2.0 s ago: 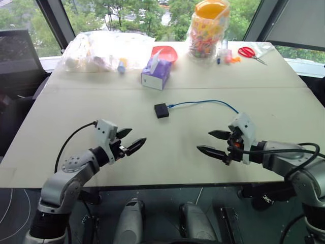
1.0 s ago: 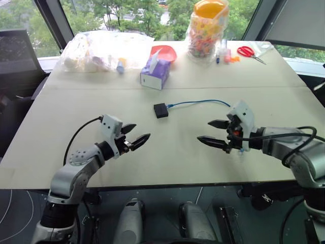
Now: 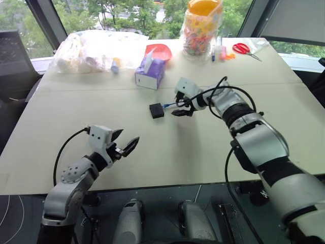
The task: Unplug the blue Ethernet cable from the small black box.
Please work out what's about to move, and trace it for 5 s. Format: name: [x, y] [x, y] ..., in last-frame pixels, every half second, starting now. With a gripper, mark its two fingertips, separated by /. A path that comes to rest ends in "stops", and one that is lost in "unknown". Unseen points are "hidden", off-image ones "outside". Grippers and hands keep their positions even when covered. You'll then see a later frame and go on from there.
small black box: [157, 111] [152, 112] [145, 114] [147, 112] [152, 107] [147, 104] [145, 108] [144, 113] [141, 118] stops
blue Ethernet cable: [219, 102] [214, 105] [208, 107] [211, 111] [215, 114] [212, 113] [211, 114] [212, 116] [210, 118] [211, 119] [211, 120]
left gripper: [124, 129]/[140, 137] [117, 129]/[135, 136] [109, 129]/[127, 136] [115, 120]/[132, 127] [129, 110]/[140, 117] [136, 109]/[143, 116] [140, 107]/[146, 113] [142, 107]/[147, 114] [140, 112]/[144, 119] stops
right gripper: [175, 99]/[171, 113] [162, 101]/[158, 114] [154, 108]/[152, 114] [159, 110]/[157, 113] [165, 103]/[164, 106] [162, 98]/[162, 101] [161, 101]/[160, 105] [161, 106]/[159, 109] [162, 103]/[159, 114] [157, 108]/[153, 119] [155, 112]/[152, 119]

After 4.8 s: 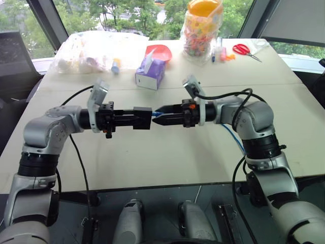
blue Ethernet cable: [211, 119] [210, 122] [211, 123] [213, 123] [209, 126] [208, 124] [211, 124] [211, 124] [213, 125] stops
right gripper: [155, 111]/[152, 120] [154, 114]/[153, 118] [155, 115]/[154, 119] [157, 116]/[156, 120] [164, 113]/[162, 120] [162, 107]/[160, 114] [156, 107]/[154, 115] [154, 110]/[153, 116] [155, 114]/[154, 119] [157, 118]/[156, 123] [159, 110]/[158, 116]

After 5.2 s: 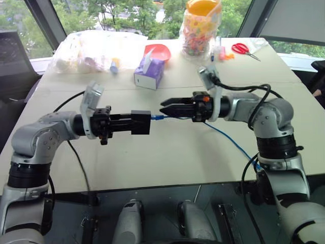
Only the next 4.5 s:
small black box: [141, 123] [142, 121] [142, 121] [143, 122] [143, 123] [147, 121] [151, 118] [155, 115] [152, 116] [149, 119]
blue Ethernet cable: [213, 127] [214, 129] [214, 129] [215, 129] [216, 129] [223, 126] [232, 123] [241, 119] stops
left gripper: [140, 115]/[144, 124] [142, 115]/[146, 123] [142, 114]/[146, 123] [142, 115]/[146, 123] [143, 116]/[147, 124] [146, 115]/[151, 122] [150, 112]/[155, 118] [153, 110]/[159, 115] [150, 110]/[159, 118] [146, 111]/[159, 123]
right gripper: [160, 104]/[159, 110] [155, 112]/[154, 120] [155, 112]/[153, 120] [156, 114]/[154, 120] [157, 116]/[155, 120] [173, 111]/[167, 116] [192, 104]/[181, 111] [211, 97]/[194, 105] [210, 100]/[193, 108] [209, 102]/[191, 109]

